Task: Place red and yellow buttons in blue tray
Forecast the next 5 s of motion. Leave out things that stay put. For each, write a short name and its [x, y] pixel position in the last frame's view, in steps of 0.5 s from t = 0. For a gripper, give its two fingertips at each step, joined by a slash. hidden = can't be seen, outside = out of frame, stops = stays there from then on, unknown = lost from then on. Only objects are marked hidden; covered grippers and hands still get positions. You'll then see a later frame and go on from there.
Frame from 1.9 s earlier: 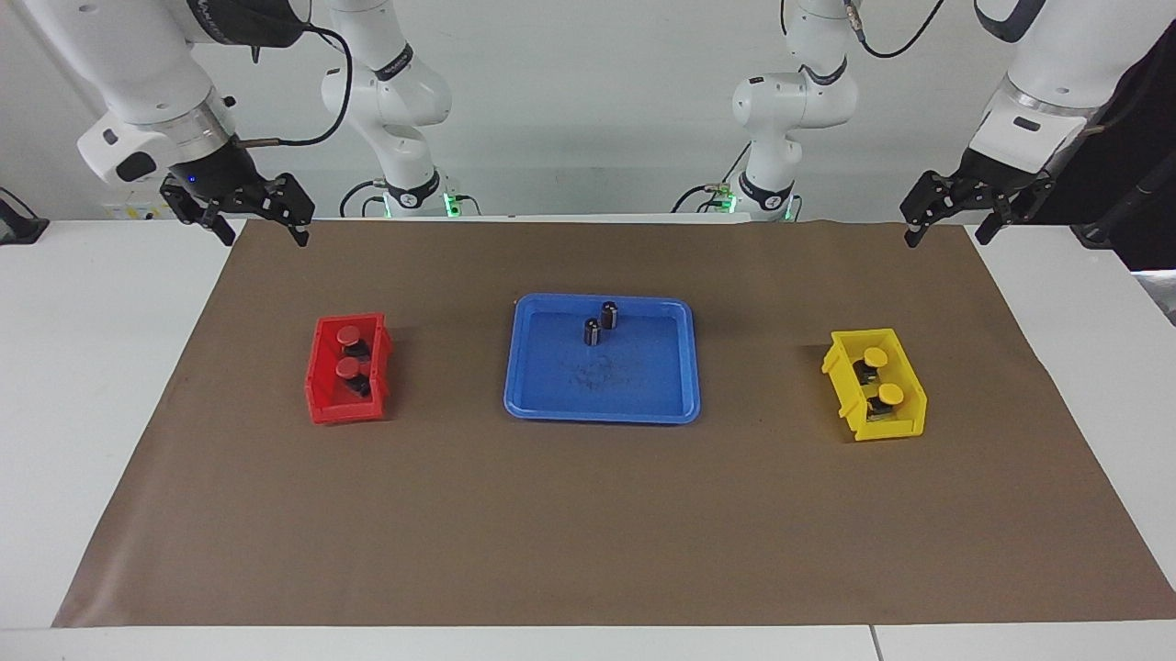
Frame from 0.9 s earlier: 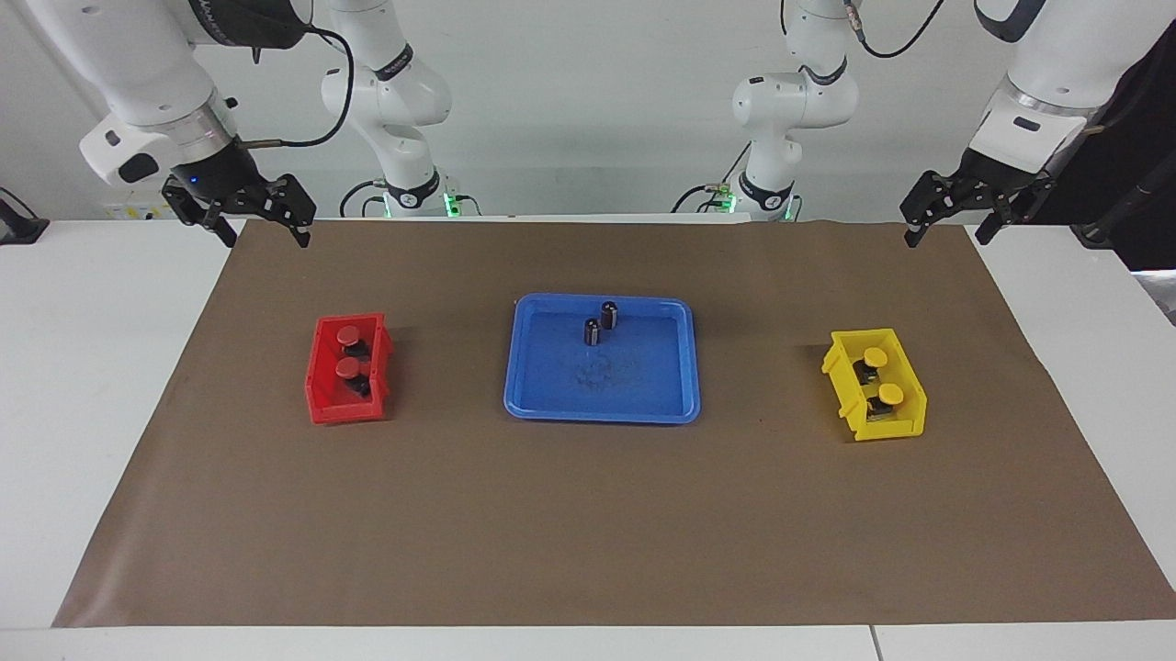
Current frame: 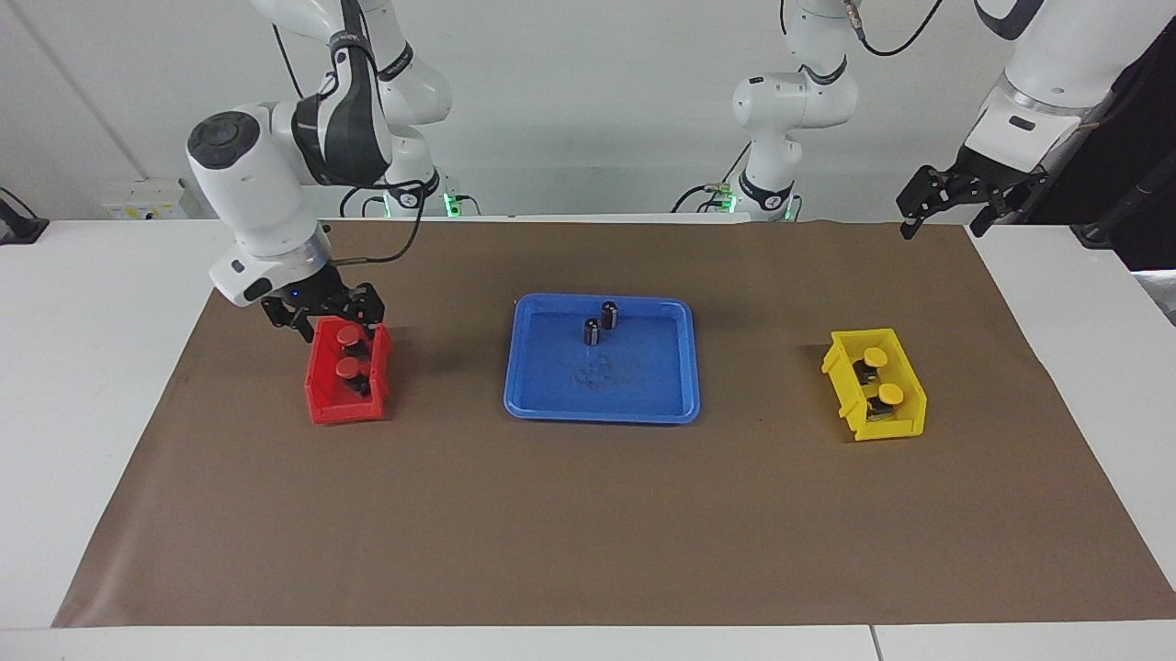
red push button: [353, 375] [353, 375] [353, 375] [353, 375] [350, 368] [346, 356] [408, 355] [554, 366] [590, 369] stops
robot's right gripper: [313, 338]/[370, 337] [307, 361]/[351, 361] [319, 372]/[358, 371] [322, 372]/[360, 371] [327, 374]/[362, 373] [332, 371]/[355, 370] [367, 348]/[394, 348] [556, 360]/[580, 362] [584, 367]/[606, 368] [573, 365]/[612, 368] [433, 337]/[482, 341]

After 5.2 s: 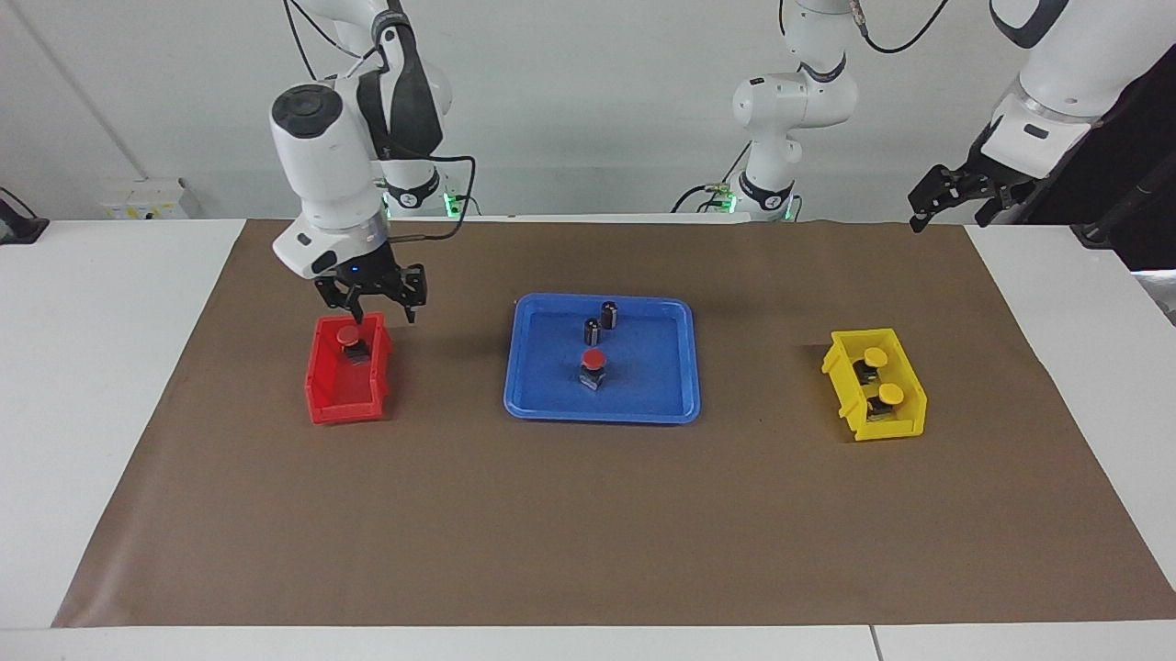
red push button: [353, 342] [353, 342] [353, 342] [353, 342] [352, 341] [347, 340] [419, 330] [519, 354] [535, 360] stops
yellow push button: [886, 400] [886, 400] [886, 400] [886, 400] [886, 400] [886, 400] [891, 368] [696, 370] [636, 365] stops
robot's left gripper: [918, 226]/[980, 220] [911, 339]/[961, 331] [892, 402]/[934, 396] [887, 403]/[928, 397] [876, 401]/[916, 397] [880, 402]/[906, 399] [900, 364]/[924, 361] [683, 373]/[705, 367] [626, 367]/[649, 362] [708, 345]/[752, 332] [918, 351]/[956, 345]
robot's right gripper: [367, 321]/[415, 320] [319, 324]/[362, 318] [328, 339]/[366, 334] [327, 339]/[361, 335] [333, 339]/[364, 335] [335, 336]/[358, 334] [391, 319]/[417, 319] [511, 347]/[535, 347] [524, 353]/[546, 353] [522, 356]/[546, 357] [465, 334]/[521, 339]

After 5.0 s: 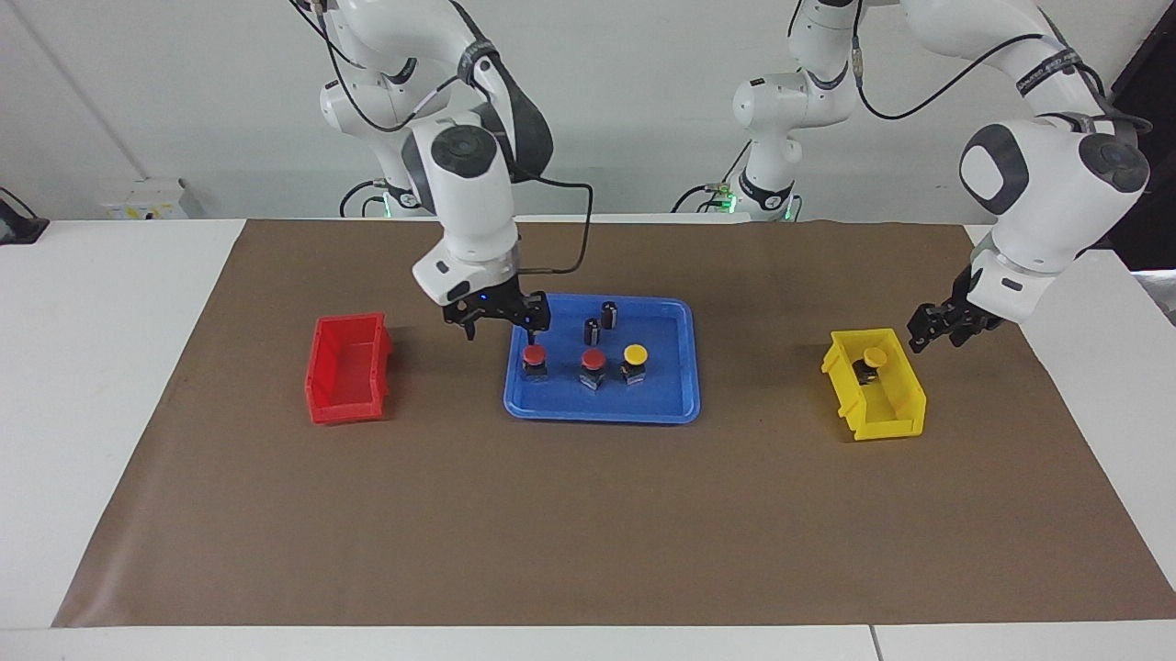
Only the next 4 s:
yellow push button: [869, 365] [869, 365] [869, 365] [868, 346] [775, 351] [685, 362] [669, 362] stops
robot's left gripper: [918, 349]/[956, 342] [888, 363]/[922, 359] [862, 361]/[896, 358] [876, 349]/[898, 347] [751, 347]/[773, 341] [679, 360]/[700, 355] [653, 360]/[674, 355] [660, 365]/[681, 360] [681, 349]/[726, 337]
robot's right gripper: [474, 337]/[529, 342] [306, 256]/[367, 270] [208, 241]/[270, 250] [215, 230]/[279, 238] stops

